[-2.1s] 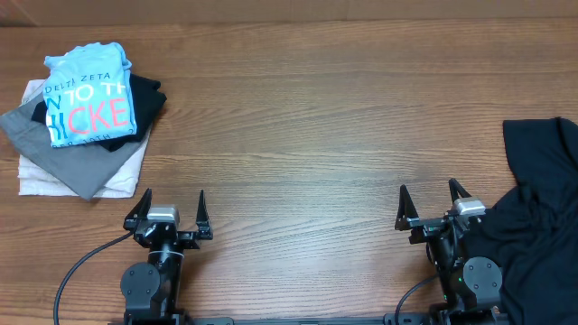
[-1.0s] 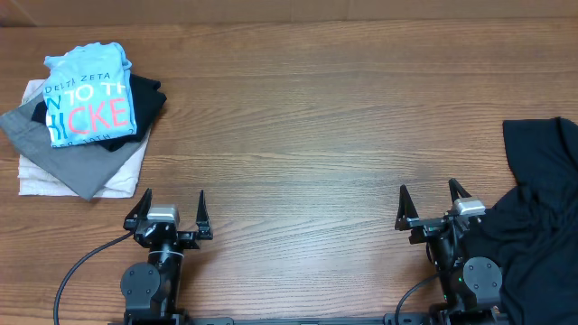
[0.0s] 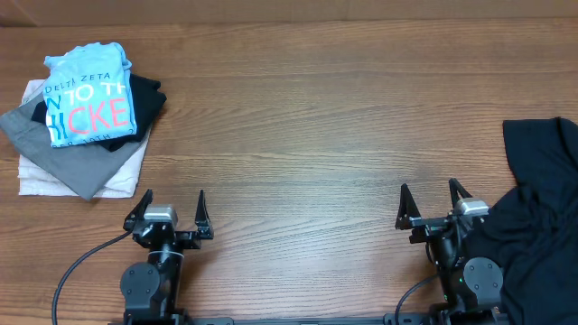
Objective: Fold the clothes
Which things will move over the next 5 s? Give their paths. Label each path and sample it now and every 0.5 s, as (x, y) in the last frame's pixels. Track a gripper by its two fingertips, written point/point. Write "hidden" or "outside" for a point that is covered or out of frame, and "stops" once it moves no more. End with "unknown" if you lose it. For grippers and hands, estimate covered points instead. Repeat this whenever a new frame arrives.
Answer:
black t-shirt: (545, 224) (545, 224) (545, 224) (545, 224) (541, 217) (485, 189) (407, 158) (392, 152) (392, 152) (393, 143) (387, 128)
robot's left gripper: (152, 192)/(201, 192) (134, 188)/(188, 185) (145, 178)/(196, 174) (146, 178)/(197, 174) (146, 177)/(197, 174) (146, 177)/(197, 174) (147, 174)/(198, 171) (195, 149)/(234, 147) (267, 162)/(293, 159) (284, 112)/(284, 112) (213, 108)/(241, 88)
robot's right gripper: (404, 186)/(450, 181) (429, 163)/(480, 166) (434, 141)/(479, 157) (456, 197)/(486, 230) (468, 210)/(469, 211) (348, 130)/(349, 131) (322, 114)/(355, 122) (426, 136)/(462, 161) (433, 145)/(469, 171) stops

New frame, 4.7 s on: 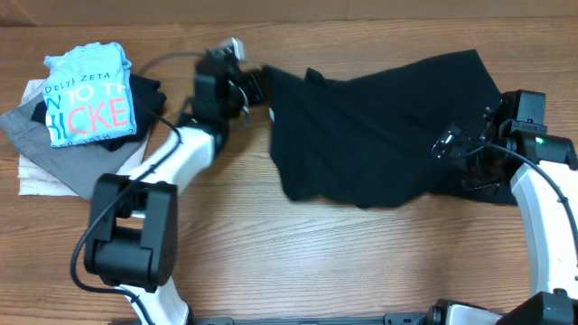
black t-shirt: (394, 134) (382, 125) (382, 125) (379, 125) (375, 124) (374, 123) (374, 123) (370, 126) (365, 129) (350, 134) (350, 134)
robot's left gripper: (258, 67)/(263, 66) (228, 175)/(258, 151) (264, 182)/(288, 175) (282, 189)/(282, 189) (226, 122)/(258, 110) (250, 128)/(271, 125) (255, 132)/(270, 130) (264, 130)/(265, 130) (242, 143)/(242, 143) (235, 169)/(235, 169) (234, 167)/(234, 167)
robot's right gripper: (433, 147)/(469, 174) (433, 148)/(470, 174) (433, 148)/(470, 174) (433, 149)/(470, 175) (434, 150)/(472, 176) (434, 150)/(472, 176) (434, 150)/(472, 176) (434, 150)/(472, 176) (436, 156)/(474, 182) (434, 191)/(467, 224) (417, 216)/(438, 246)

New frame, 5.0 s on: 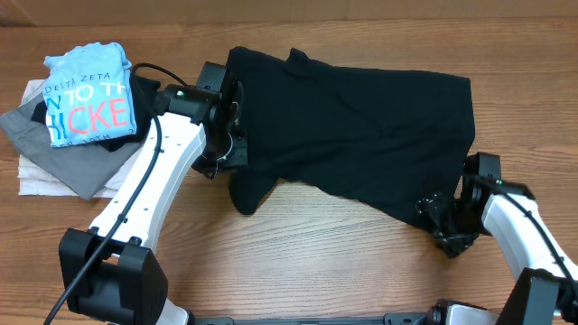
black t-shirt: (350, 134) (347, 134) (338, 133) (326, 132) (325, 114) (327, 92) (329, 69) (330, 106) (331, 136) (331, 133) (331, 130)
robot's left gripper: (234, 167)/(234, 167) (233, 169)/(233, 169) (189, 109)/(189, 109) (132, 89)/(132, 89) (146, 42)/(146, 42) outside (192, 62)/(192, 62) (229, 190)/(229, 190) (226, 231)/(226, 231) (239, 184)/(239, 184) (235, 152)/(235, 152)
robot's right gripper: (417, 216)/(438, 246) (425, 223)/(425, 223) (489, 127)/(489, 127) (549, 102)/(549, 102) (534, 63)/(534, 63) outside (503, 65)/(503, 65) (466, 174)/(466, 174) (477, 225)/(478, 225) (469, 184)/(469, 185) (470, 156)/(471, 156)

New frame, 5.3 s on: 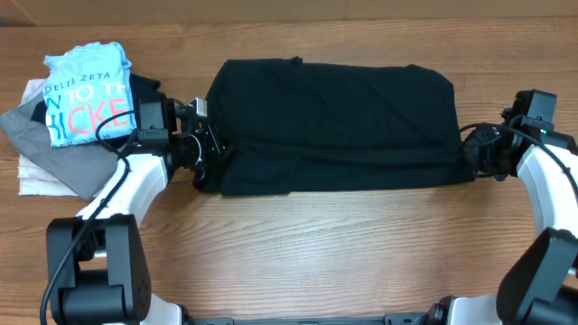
black t-shirt: (331, 128) (331, 126) (331, 126) (331, 126) (331, 126) (331, 126) (331, 127) (329, 130) (323, 139) (316, 145) (316, 145)
robot's left gripper: (236, 143)/(236, 143) (235, 138)/(235, 138) (232, 139)/(235, 136) (248, 138)/(254, 134) (266, 173)/(284, 169) (260, 167)/(282, 165) (231, 156)/(258, 150) (219, 165)/(248, 158) (209, 192)/(234, 187) (198, 194)/(232, 188) (199, 193)/(233, 187)
robot's right gripper: (468, 154)/(468, 155) (463, 148)/(465, 149) (456, 127)/(477, 145) (455, 150)/(461, 155) (450, 156)/(459, 163) (451, 160)/(458, 166) (450, 173)/(456, 178) (452, 181)/(455, 184) (458, 205)/(460, 206) (451, 193)/(455, 197) (445, 177)/(456, 186)

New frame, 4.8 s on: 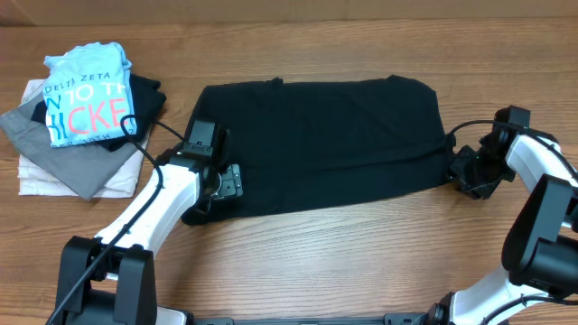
black t-shirt: (316, 145) (316, 145) (332, 155) (340, 160) stops
robot's left gripper: (199, 193)/(232, 187) (199, 193)/(233, 186) (199, 193)/(233, 187) (203, 196)/(235, 190) (231, 189)/(265, 187) (281, 197)/(300, 205) (288, 205)/(300, 211) (288, 210)/(297, 214) (292, 210)/(292, 210) (288, 159)/(309, 168) (250, 168)/(256, 169)
robot's right gripper: (445, 178)/(457, 189) (449, 182)/(449, 182) (469, 208)/(469, 208) (477, 223)/(478, 225) (480, 202)/(490, 214) (476, 200)/(486, 212) (476, 200)/(486, 211) (476, 200)/(486, 211) (475, 200)/(486, 212) (475, 200)/(486, 212) (470, 194)/(480, 204)

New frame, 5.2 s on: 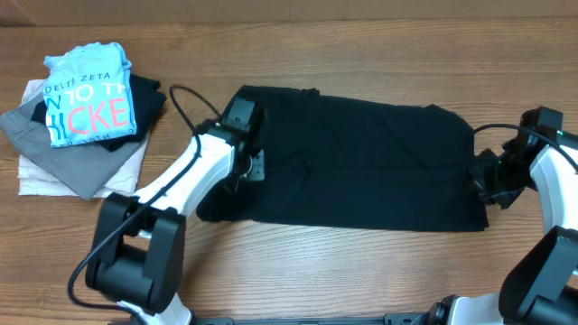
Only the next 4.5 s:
black t-shirt: (342, 162) (332, 164) (320, 179) (317, 181) stops
robot's left gripper: (243, 177)/(248, 177) (227, 194)/(232, 193) (216, 221)/(216, 221) (214, 100)/(244, 95) (236, 99)/(258, 94) (246, 129)/(254, 128) (254, 117)/(255, 117) (243, 110)/(243, 110) (230, 121)/(231, 121) (230, 121)/(230, 121)
robot's right gripper: (462, 186)/(469, 193) (445, 184)/(451, 189) (438, 209)/(443, 213) (452, 153)/(467, 166) (451, 150)/(467, 164) (450, 151)/(467, 165) (450, 142)/(467, 155) (441, 119)/(457, 129) (427, 120)/(444, 129) (421, 125)/(424, 126)

